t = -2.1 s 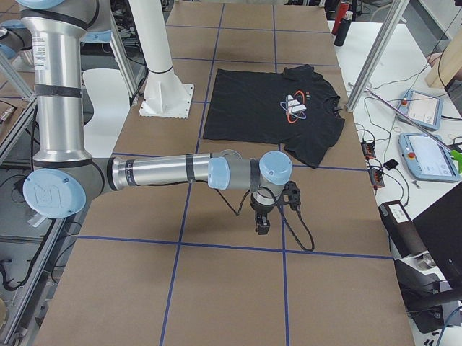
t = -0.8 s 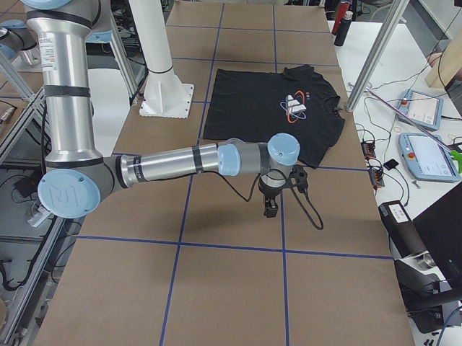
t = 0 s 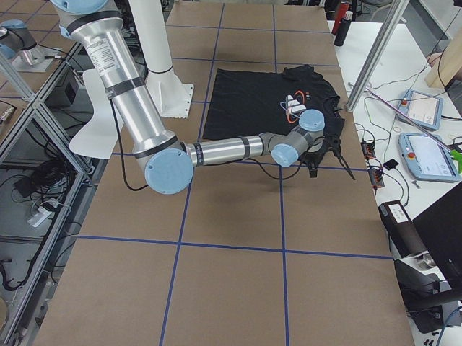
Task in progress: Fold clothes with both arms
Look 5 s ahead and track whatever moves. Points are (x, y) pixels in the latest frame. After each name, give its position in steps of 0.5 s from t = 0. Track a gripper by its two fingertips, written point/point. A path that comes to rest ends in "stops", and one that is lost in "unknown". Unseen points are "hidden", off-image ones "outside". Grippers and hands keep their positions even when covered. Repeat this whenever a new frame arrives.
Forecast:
robot's left gripper: outside outside outside outside outside outside outside outside outside/(270, 4) (289, 16)/(285, 20) (295, 34)/(292, 39)
robot's right gripper: (309, 158)/(311, 176) (318, 153)/(322, 168) (321, 152)/(323, 166) (319, 157)/(320, 170) (317, 161)/(318, 170) (316, 160)/(316, 160) (307, 127)/(307, 127) (307, 118)/(307, 118) (308, 113)/(308, 114) (305, 102)/(303, 112) (289, 97)/(287, 112)

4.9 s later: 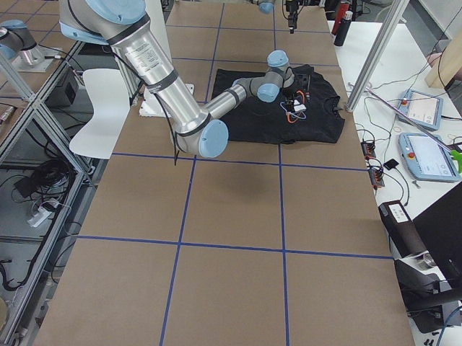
robot's left gripper: (294, 29)/(291, 33) (301, 44)/(298, 49) (305, 54)/(305, 58) (306, 59)/(306, 62) (305, 61)/(306, 64) (305, 63)/(305, 65) (305, 64)/(305, 66) (305, 64)/(306, 65) (308, 62)/(308, 62) (306, 62)/(306, 62) (309, 70)/(309, 70)
robot's right gripper: (295, 97)/(293, 112) (275, 93)/(273, 109) (272, 95)/(270, 111) (274, 99)/(272, 115) (274, 101)/(272, 116) (274, 102)/(272, 117) stops

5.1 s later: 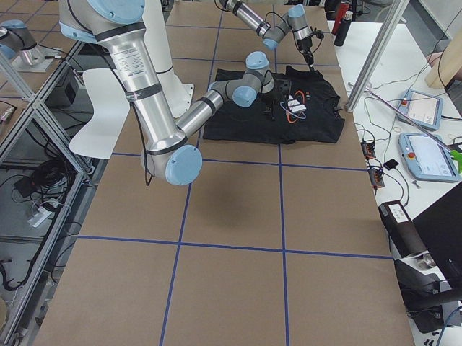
robot's left gripper: (311, 71)/(311, 71) (309, 77)/(309, 77) (301, 75)/(303, 77) (285, 63)/(287, 63) (280, 56)/(281, 56) stops
robot's right gripper: (275, 105)/(273, 120) (276, 107)/(273, 122) (276, 104)/(273, 119) (263, 103)/(255, 117) (232, 115)/(221, 127) (214, 122)/(203, 132) (210, 129)/(200, 138) (208, 131)/(200, 138) (206, 132)/(198, 138) (204, 134)/(200, 137) (202, 135)/(202, 135)

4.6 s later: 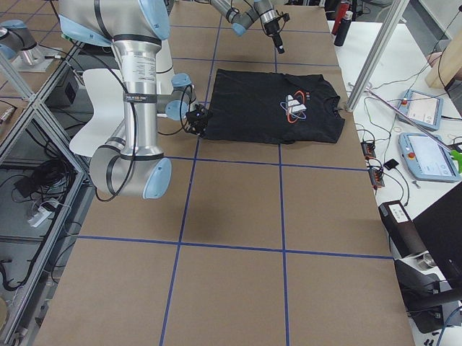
black printed T-shirt: (273, 109) (271, 110) (268, 110) (266, 111) (266, 112) (265, 112) (265, 112) (265, 112) (265, 112) (264, 112) (259, 110)
robot's left gripper: (280, 53)/(282, 53) (280, 54)/(282, 54) (268, 53)/(271, 53) (242, 55)/(246, 56) (223, 62)/(228, 66) (214, 67)/(218, 71) (211, 69)/(215, 72) (210, 70)/(213, 73) (209, 71)/(212, 74) stops
robot's right gripper: (204, 135)/(201, 137) (202, 135)/(202, 135) (197, 136)/(197, 136) (190, 136)/(190, 136) (189, 137)/(189, 137) (190, 136)/(190, 136) (190, 136)/(190, 136) stops

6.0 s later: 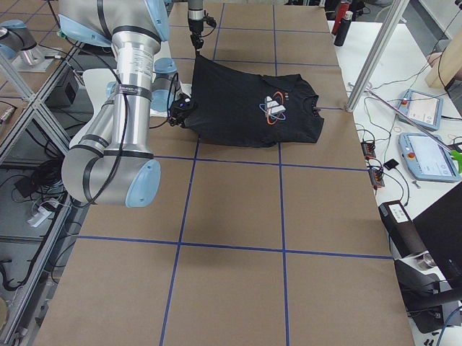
black printed T-shirt: (249, 107) (259, 107) (268, 108) (275, 107) (280, 108) (283, 108) (284, 108) stops
robot's left gripper: (197, 55)/(197, 55) (208, 47)/(208, 47) (233, 42)/(233, 42) (261, 46)/(261, 46) (274, 49)/(274, 49) (291, 52)/(291, 52) (294, 57)/(295, 57) (296, 59)/(296, 59) (299, 61)/(299, 61) stops
robot's right gripper: (183, 127)/(183, 127) (196, 118)/(196, 118) (230, 113)/(230, 113) (262, 115)/(262, 115) (284, 122)/(284, 122) (297, 125)/(297, 125) (308, 132)/(308, 132) (309, 134)/(309, 134) (310, 138)/(310, 138) (310, 137)/(310, 137) (315, 130)/(311, 134)

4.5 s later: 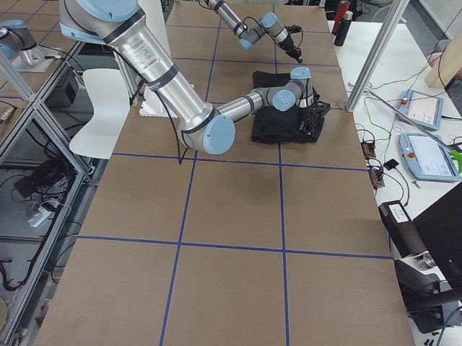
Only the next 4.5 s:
robot's right gripper: (310, 137)/(310, 137) (314, 131)/(312, 134) (306, 126)/(299, 134) (279, 127)/(271, 135) (264, 127)/(256, 135) (258, 130)/(250, 138) (253, 132)/(245, 140) (250, 134)/(246, 137) stops

